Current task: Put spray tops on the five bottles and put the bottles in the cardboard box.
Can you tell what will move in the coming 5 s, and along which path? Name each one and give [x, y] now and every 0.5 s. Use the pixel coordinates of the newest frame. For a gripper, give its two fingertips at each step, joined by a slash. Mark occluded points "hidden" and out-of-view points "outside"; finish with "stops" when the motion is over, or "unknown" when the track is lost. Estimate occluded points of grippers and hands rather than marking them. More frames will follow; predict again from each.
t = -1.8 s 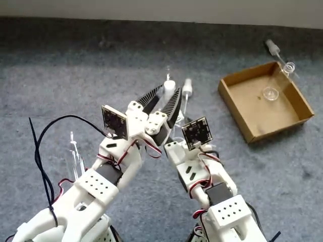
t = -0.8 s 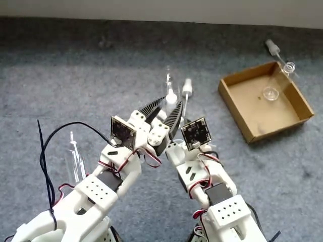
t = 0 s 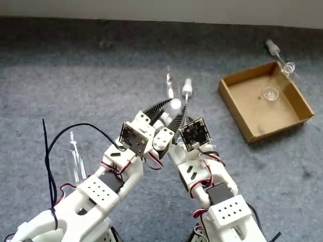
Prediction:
white spray top: [176, 111] [178, 107] [176, 105] [184, 104] [208, 97] [249, 76] [284, 62] [280, 60] [276, 58] [271, 57] [264, 61]
clear plastic bottle: [179, 130] [180, 128] [180, 126] [188, 125] [209, 119] [245, 100] [274, 87] [271, 83] [269, 79] [265, 76] [257, 79]
left gripper: [172, 99]/[185, 105] [168, 102]/[188, 112] [154, 101]/[178, 113] [132, 106]/[151, 114] [106, 105]/[113, 107] [98, 125]/[106, 125] [100, 143]/[107, 143] [101, 142]/[108, 142] stops
right gripper: [166, 129]/[187, 116] [168, 127]/[189, 115] [168, 126]/[189, 115] [174, 124]/[197, 114] [194, 114]/[220, 109] [228, 90]/[259, 90] [257, 71]/[294, 77] [256, 70]/[289, 75] [255, 70]/[284, 73] [252, 69]/[278, 72] [246, 70]/[270, 74]

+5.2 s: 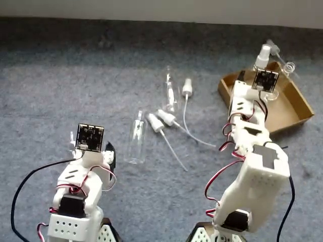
left gripper: [102, 142]/[109, 142] [102, 142]/[109, 142] [102, 142]/[109, 142] [102, 142]/[109, 142] [102, 142]/[109, 142] [102, 142]/[109, 142] [102, 142]/[109, 142] [92, 141]/[98, 141] [80, 142]/[87, 141] stops
right gripper: [243, 70]/[267, 75] [243, 71]/[266, 76] [242, 72]/[266, 77] [241, 76]/[274, 83] [247, 68]/[280, 78] [250, 66]/[285, 76] [242, 78]/[277, 82] [204, 94]/[235, 92] [157, 106]/[182, 100] [130, 117]/[154, 108] [127, 127]/[150, 119]

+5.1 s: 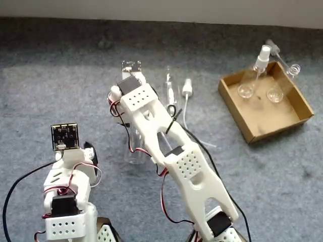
clear plastic bottle: [137, 139] [135, 141] hidden hidden hidden hidden hidden [198, 142] [197, 142] hidden [206, 138]
left gripper: [79, 142]/[86, 142] [79, 142]/[86, 142] [79, 142]/[86, 142] [79, 142]/[86, 142] [80, 142]/[86, 142] [81, 142]/[88, 141] [82, 142]/[88, 141] [82, 142]/[88, 141] [83, 142]/[90, 141] [90, 141]/[97, 141] [80, 138]/[87, 138]
right gripper: [127, 129]/[150, 121] [127, 130]/[145, 125] [133, 120]/[152, 114] [145, 108]/[165, 101] [163, 106]/[185, 99] [179, 122]/[200, 114] [188, 133]/[210, 125] [187, 137]/[209, 129] [187, 135]/[209, 128] [187, 124]/[210, 117] [190, 133]/[215, 125]

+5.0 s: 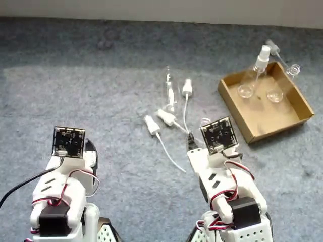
clear plastic bottle: [206, 138] [216, 137] [216, 138] [215, 139] [215, 140] [215, 140] [215, 140] [215, 140] [200, 139] [186, 139] [174, 139]
white spray top: [157, 134] [157, 134] [157, 134] [157, 134] [157, 134] [156, 136] [153, 139] [151, 140] [139, 121] [127, 102] [128, 81]
left gripper: [80, 138]/[87, 138] [81, 132]/[89, 133] [93, 127]/[102, 128] [106, 121]/[115, 123] [128, 124]/[139, 125] [136, 127]/[149, 128] [140, 131]/[153, 131] [141, 131]/[151, 128] [130, 108]/[141, 106] [119, 84]/[132, 84] [119, 61]/[135, 61]
right gripper: [190, 133]/[215, 125] [201, 128]/[227, 123] [201, 129]/[226, 124] [200, 131]/[225, 126] [200, 131]/[225, 126] [200, 131]/[225, 126] [200, 131]/[225, 126] [200, 131]/[225, 126] [186, 132]/[210, 124] [172, 133]/[194, 121] [160, 135]/[181, 120]

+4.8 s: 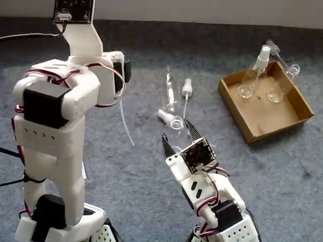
clear plastic bottle: [177, 139] [170, 141] stops
white spray top: [120, 91] [140, 66] [151, 81] [156, 76] [157, 77] [158, 78] [159, 83] [163, 104] [167, 121] [167, 123] [165, 128]
left gripper: [112, 71]/[126, 71] [129, 45]/[149, 47] [144, 62]/[162, 67] [151, 58]/[169, 64] [151, 60]/[169, 65] [151, 61]/[169, 67] [152, 67]/[170, 73] [157, 91]/[173, 97] [161, 109]/[175, 115] [162, 112]/[176, 118] [160, 117]/[174, 123]
right gripper: [163, 133]/[185, 119] [155, 138]/[175, 122] [155, 138]/[175, 122] [155, 138]/[175, 122] [155, 138]/[175, 122] [155, 138]/[175, 122] [155, 138]/[175, 122] [156, 139]/[175, 123] stops

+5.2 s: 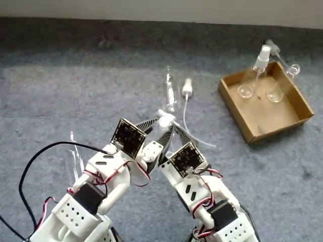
clear plastic bottle: [168, 143] [168, 143] [168, 143] [173, 142] [173, 142] [190, 136] [231, 120] [256, 113] [270, 111] [285, 109] [295, 113]
white spray top: [165, 130] [165, 129] [166, 129] [170, 128] [170, 128] [188, 120] [233, 101] [262, 92] [279, 90] [296, 88] [308, 99]
left gripper: [159, 118]/[173, 125] [156, 124]/[173, 132] [153, 129]/[174, 139] [143, 128]/[165, 138] [127, 127]/[137, 131] [106, 129]/[113, 131] [110, 141]/[117, 142] [112, 147]/[119, 148] [112, 150]/[119, 151] [113, 152]/[120, 153] [113, 152]/[120, 153]
right gripper: [154, 141]/[174, 125] [154, 141]/[173, 125] [154, 141]/[173, 125] [159, 139]/[179, 124] [159, 139]/[179, 124] [177, 130]/[198, 119] [217, 109]/[244, 104] [243, 99]/[271, 98] [260, 96]/[286, 100] [277, 93]/[301, 102] [290, 96]/[308, 109]

